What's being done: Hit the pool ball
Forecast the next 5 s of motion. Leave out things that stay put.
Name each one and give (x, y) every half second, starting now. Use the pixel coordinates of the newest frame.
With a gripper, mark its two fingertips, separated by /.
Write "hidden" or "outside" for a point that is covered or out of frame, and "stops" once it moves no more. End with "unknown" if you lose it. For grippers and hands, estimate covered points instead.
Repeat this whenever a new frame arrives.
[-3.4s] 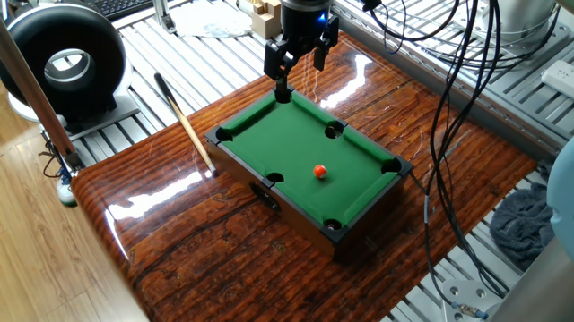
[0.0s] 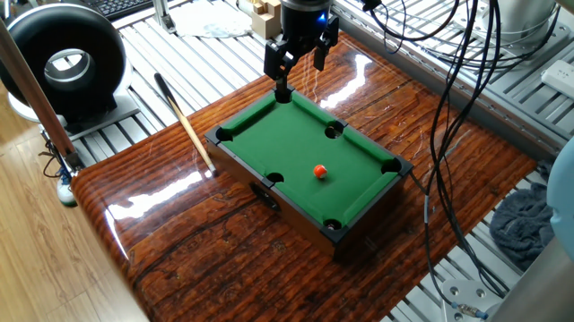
gripper: (283, 90)/(317, 71) (283, 90)/(317, 71) (283, 90)/(317, 71) (295, 90)/(296, 89) (285, 97)/(286, 96) (274, 95)/(275, 95) (278, 97)/(279, 97) stops

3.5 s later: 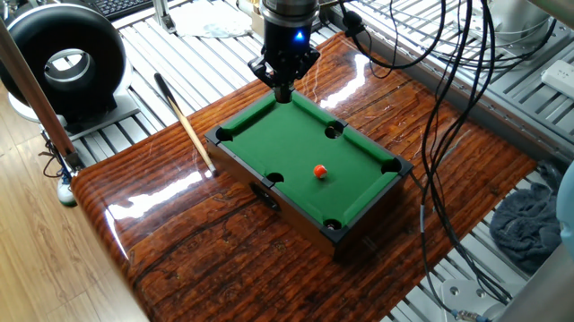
gripper: (280, 98)/(281, 98) (277, 99)/(278, 99) (275, 100)/(275, 100) (277, 98)/(278, 98) (269, 96)/(269, 96) (262, 99)/(262, 99) (236, 90)/(237, 90) (218, 81)/(219, 81) (209, 82)/(210, 82) (208, 89)/(209, 89) (209, 93)/(210, 92)

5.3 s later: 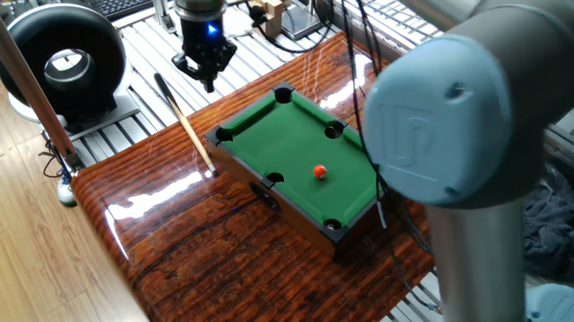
gripper: (207, 91)/(207, 91) (185, 85)/(186, 84) (170, 83)/(178, 82) (157, 75)/(172, 73) (156, 76)/(175, 73) (165, 87)/(183, 82) (163, 96)/(181, 90) (162, 101)/(180, 94) (163, 101)/(179, 94) (163, 103)/(179, 96) (162, 108)/(179, 100)

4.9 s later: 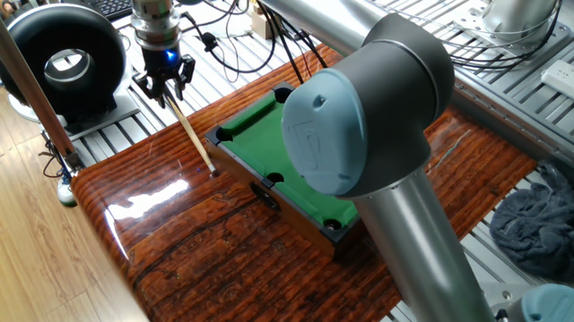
gripper: (162, 107)/(179, 99) (159, 109)/(176, 102) (157, 105)/(174, 98) (158, 99)/(175, 94) (158, 98)/(172, 94) (165, 97)/(168, 96) (162, 95)/(163, 95) stops

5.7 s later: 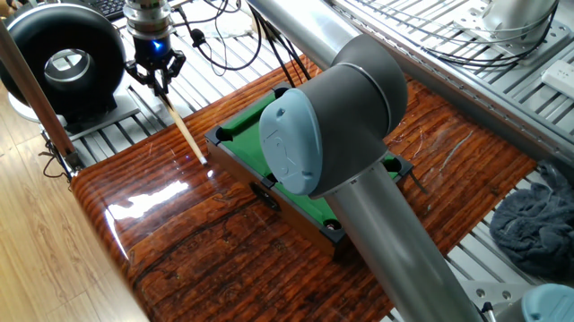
wooden cue stick with black handle: (175, 115) (175, 115) (172, 107) (174, 107) (181, 110) (187, 115) (183, 115) (183, 112) (183, 109) (183, 102) (188, 93)
gripper: (160, 93)/(161, 93) (160, 93)/(161, 93) (155, 84)/(155, 84) (147, 75)/(148, 75) (161, 85)/(162, 85) (161, 89)/(161, 89) (160, 89)/(160, 89) (162, 89)/(163, 89) (164, 88)/(165, 88) (165, 85)/(166, 85) (167, 75)/(167, 75)

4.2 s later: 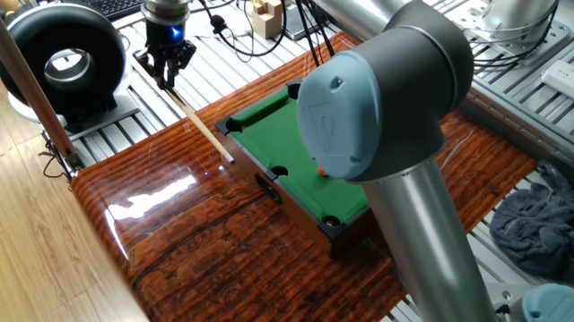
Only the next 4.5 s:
wooden cue stick with black handle: (184, 107) (183, 98) (191, 89) (203, 90) (209, 89) (212, 85) (213, 84) (215, 83) (219, 82) (221, 83)
gripper: (165, 87)/(166, 86) (165, 79)/(165, 79) (170, 72)/(171, 71) (178, 72)/(178, 71) (181, 69)/(182, 69) (182, 65)/(183, 65) (183, 65)/(183, 64) (184, 64)/(185, 64) (189, 66)/(190, 65) (191, 67)/(191, 66)

